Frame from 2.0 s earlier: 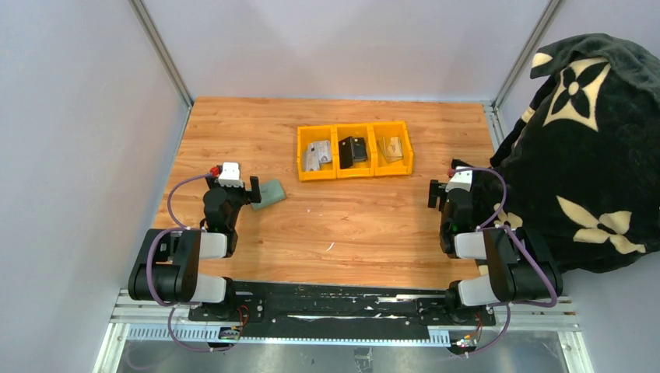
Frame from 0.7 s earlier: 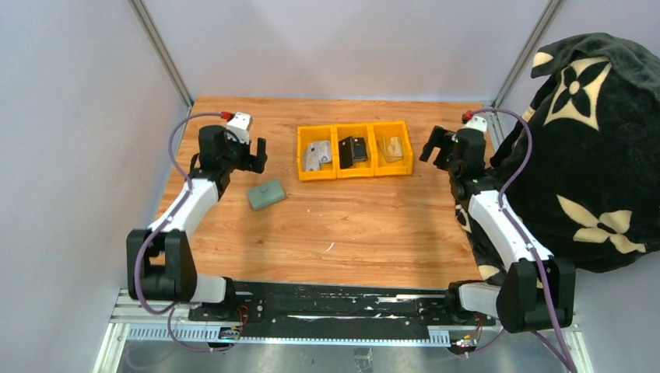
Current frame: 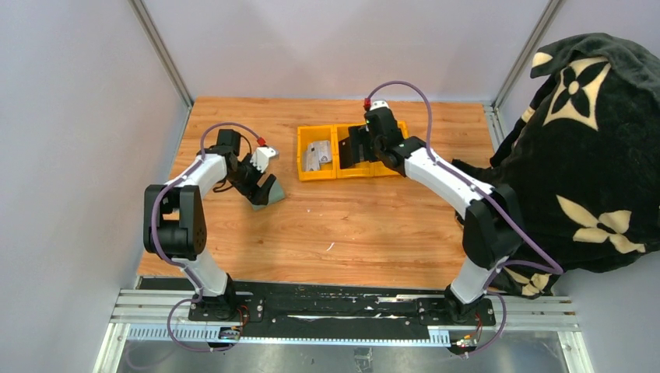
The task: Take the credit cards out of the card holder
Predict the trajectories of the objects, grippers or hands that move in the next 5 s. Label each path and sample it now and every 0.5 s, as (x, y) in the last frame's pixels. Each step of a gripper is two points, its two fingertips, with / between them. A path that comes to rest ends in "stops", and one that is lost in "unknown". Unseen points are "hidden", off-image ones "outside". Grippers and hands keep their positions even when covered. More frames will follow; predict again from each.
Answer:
green card holder: (266, 195) (269, 194) (279, 198) (280, 198) (283, 201) (284, 200) (284, 200) (284, 206) (290, 230) hidden hidden
yellow three-compartment bin: (355, 150) (355, 150) (355, 150) (355, 150) (355, 150) (357, 153) (360, 161) (363, 171) (360, 176) stops
robot's left gripper: (252, 188)/(267, 203) (258, 195)/(270, 212) (278, 223)/(280, 230) (278, 227)/(280, 239) (263, 176)/(276, 199) (271, 181)/(284, 202) (279, 184)/(289, 205) (289, 204)/(291, 216) (283, 217)/(288, 241) (227, 152)/(251, 163) (217, 152)/(244, 160)
robot's right gripper: (355, 153)/(382, 149) (351, 150)/(373, 146) (364, 147)/(382, 144) (365, 152)/(375, 151) (362, 153)/(376, 152) (364, 142)/(382, 142) (376, 165)/(383, 165) (377, 178)/(384, 178) (357, 174)/(383, 172) (276, 228)/(301, 213) (274, 242)/(296, 225)

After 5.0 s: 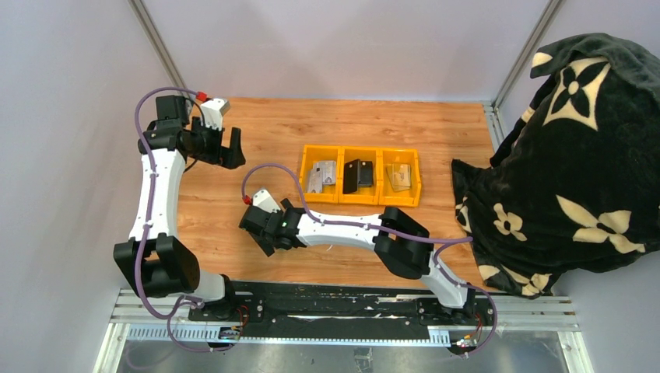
green card holder: hidden (286, 231) hidden hidden (280, 184) (283, 180) (287, 187) (287, 179) (290, 170) (294, 171) (296, 177)
robot's left gripper: (218, 152)/(245, 160) (219, 151)/(245, 159) (224, 151)/(249, 158) (231, 154)/(255, 159) (266, 165)/(280, 169) (274, 172)/(284, 180) (278, 174)/(280, 175) (275, 171)/(277, 171) (279, 160)/(281, 160) (282, 157)/(283, 157) (278, 158)/(289, 165)
robot's right gripper: (272, 242)/(295, 225) (280, 246)/(303, 230) (282, 242)/(301, 229) (290, 228)/(306, 216) (277, 198)/(295, 184) (278, 199)/(294, 185) (283, 194)/(300, 178) (292, 177)/(309, 168) (301, 168)/(320, 163) (297, 178)/(302, 177) (302, 187)/(303, 185)

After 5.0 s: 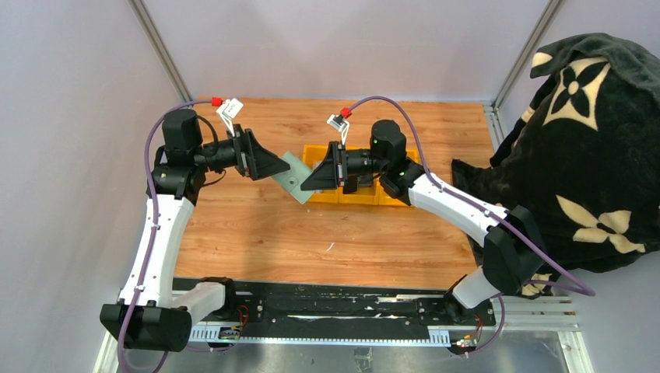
green card holder: (296, 177) (295, 176) (295, 175) (294, 169) (293, 163) (291, 162) (290, 161) (293, 156) (294, 163) (294, 169) (295, 158)
robot's left gripper: (277, 157)/(289, 164) (286, 174)/(289, 180) (287, 175)/(289, 177) (284, 164)/(288, 164) (285, 165)/(288, 165) (284, 164)/(288, 164) (282, 161)/(286, 160) (283, 154)/(287, 153) (287, 161)/(289, 162) (286, 171)/(288, 176) (284, 182)/(288, 189)
robot's right gripper: (302, 186)/(303, 184) (301, 185)/(301, 182) (303, 181)/(306, 172) (295, 179)/(305, 164) (288, 175)/(296, 165) (290, 167)/(290, 167) (280, 181)/(280, 181) (293, 194)/(300, 180) (296, 172)/(312, 151) (297, 178)/(299, 173) (303, 163)/(305, 160)

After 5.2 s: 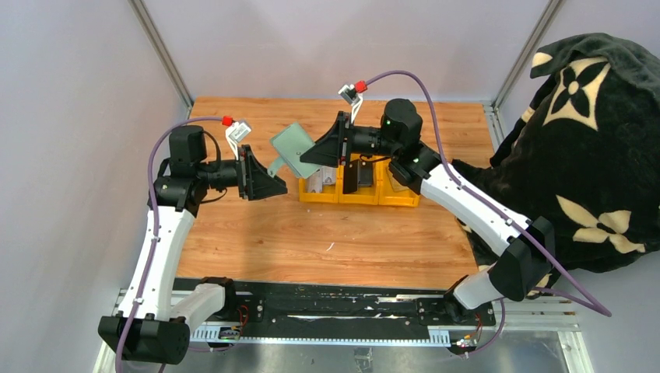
green card holder: (296, 150) (297, 155) (300, 160) (286, 185) (268, 196) (263, 180) (266, 170) (276, 169) (298, 176) (298, 199) (297, 202)
robot's left gripper: (285, 184)/(287, 188) (283, 174)/(287, 179) (283, 174)/(283, 175) (265, 170)/(266, 171) (261, 176)/(262, 177) (261, 166)/(262, 167) (262, 163)/(263, 164) (255, 155)/(275, 168) (270, 167)/(286, 187) (266, 161)/(285, 189) (290, 192)/(291, 194)
robot's right gripper: (301, 156)/(303, 153) (302, 160)/(304, 156) (304, 166)/(306, 160) (306, 173)/(311, 162) (277, 210)/(290, 186) (265, 198)/(286, 176) (253, 190)/(275, 171) (280, 175)/(280, 175) (295, 173)/(295, 173) (293, 196)/(293, 196) (291, 197)/(291, 197)

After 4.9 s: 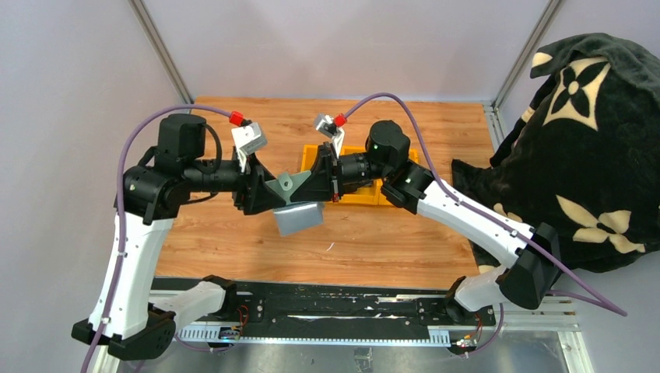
green card holder: (296, 203) (299, 196) (295, 187) (295, 185) (296, 184) (297, 188) (299, 194) (298, 204) (294, 199) (284, 174) (286, 159)
white card with black stripe: hidden hidden hidden hidden (293, 175) (293, 178) (292, 182) (289, 195) (286, 192) (278, 168) (279, 155)
robot's left gripper: (280, 183)/(287, 199) (294, 187)/(294, 188) (289, 170)/(290, 170) (289, 168)/(289, 169) (289, 174)/(290, 175) (284, 170)/(290, 180) (278, 175)/(287, 198) (290, 185)/(292, 193) (294, 191)/(294, 191) (281, 164)/(282, 164) (283, 148)/(284, 149)
robot's right gripper: (291, 197)/(291, 197) (299, 207)/(296, 195) (318, 229)/(313, 213) (310, 213)/(310, 203) (302, 196)/(306, 183) (298, 192)/(298, 189) (297, 192)/(298, 189) (300, 205)/(300, 202) (300, 201)/(301, 193) (315, 162)/(321, 156) (293, 166)/(296, 166)

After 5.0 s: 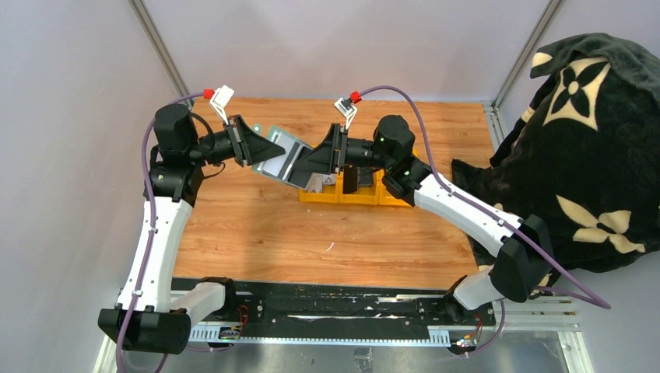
green card holder: (286, 159) (286, 157) (288, 164) (289, 167) (289, 166) (288, 165) (277, 157) (261, 148) (257, 159) (262, 165) (266, 168)
white card with black stripe: (279, 155) (280, 154) (282, 159) (284, 164) (285, 163) (287, 165) (296, 167) (314, 164) (317, 169) (316, 174) (315, 178)
robot's left gripper: (283, 148)/(284, 148) (283, 145)/(283, 145) (286, 157)/(287, 156) (288, 159)/(288, 159) (287, 157)/(287, 157) (286, 156)/(287, 155) (275, 147)/(275, 146) (261, 140)/(262, 139) (255, 152)/(257, 152) (261, 157)/(262, 158) (263, 160)/(264, 161)
robot's right gripper: (293, 165)/(296, 165) (288, 162)/(288, 163) (289, 171)/(289, 171) (295, 177)/(295, 177) (295, 174)/(296, 174) (293, 171)/(293, 171) (304, 175)/(304, 175) (319, 169)/(319, 169) (324, 159)/(324, 159) (320, 175)/(321, 175) (313, 149)/(331, 144)

